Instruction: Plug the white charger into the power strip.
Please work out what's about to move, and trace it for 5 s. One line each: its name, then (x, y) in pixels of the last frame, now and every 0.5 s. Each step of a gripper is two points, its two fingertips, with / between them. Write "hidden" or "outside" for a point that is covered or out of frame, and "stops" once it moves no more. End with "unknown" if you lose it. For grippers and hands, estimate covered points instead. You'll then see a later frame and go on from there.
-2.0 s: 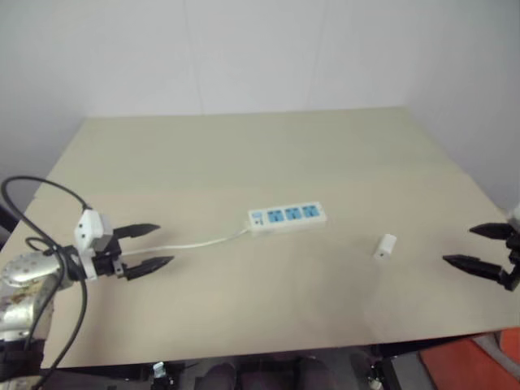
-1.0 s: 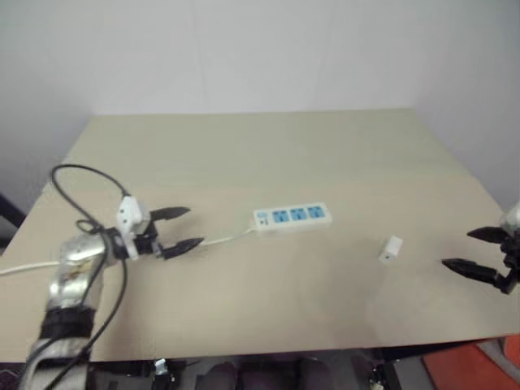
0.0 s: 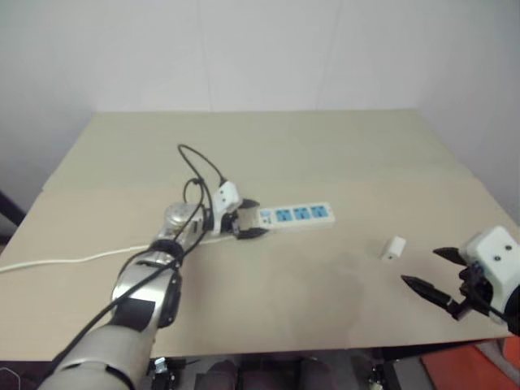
white power strip with blue sockets: (296, 216) (295, 215) (285, 228) (282, 234) (284, 236) (281, 236) (281, 236) (279, 238) (282, 248) stops
left gripper: (260, 204)/(269, 230) (261, 212)/(271, 235) (249, 219)/(256, 245) (246, 224)/(253, 254) (250, 223)/(256, 252) (256, 224)/(262, 253) (253, 226)/(259, 253) (249, 228)/(256, 255) (250, 235)/(257, 264) stops
right gripper: (432, 251)/(401, 276) (423, 250)/(392, 274) (410, 257)/(381, 280) (402, 249)/(374, 272) (403, 249)/(376, 272) (417, 251)/(387, 274) (414, 249)/(384, 271) (409, 237)/(386, 269) (380, 238)/(402, 274) (370, 252)/(403, 266) (365, 251)/(401, 263)

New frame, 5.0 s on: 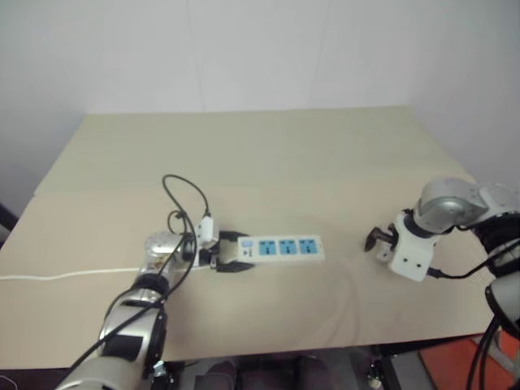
white charger: (388, 248) (387, 247) (386, 247) (360, 229) (324, 205) (298, 212) (272, 220) (269, 225) (271, 227) (270, 229) (269, 231)
right gripper: (365, 251)/(401, 263) (369, 251)/(397, 260) (375, 252)/(392, 257) (348, 225)/(356, 237) (314, 197)/(314, 211) (289, 203)/(287, 217) (264, 210)/(261, 223) (262, 214)/(258, 228) (263, 216)/(260, 230) (263, 218)/(259, 232) (263, 221)/(259, 234)

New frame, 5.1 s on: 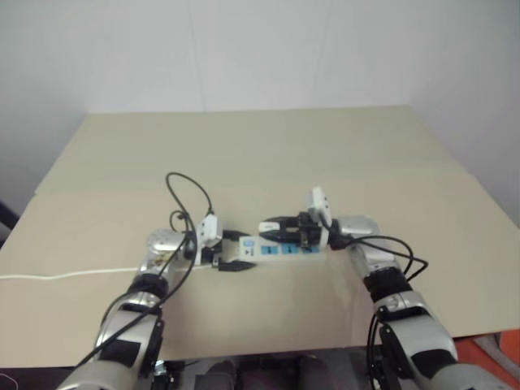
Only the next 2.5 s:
left gripper: (252, 235)/(257, 265) (250, 236)/(255, 265) (248, 237)/(253, 266) (248, 237)/(253, 268) (242, 233)/(247, 269) (231, 227)/(234, 263)
right gripper: (262, 221)/(258, 234) (262, 224)/(258, 238) (258, 225)/(255, 240) (259, 225)/(255, 248) (273, 222)/(270, 252) (292, 220)/(288, 251)

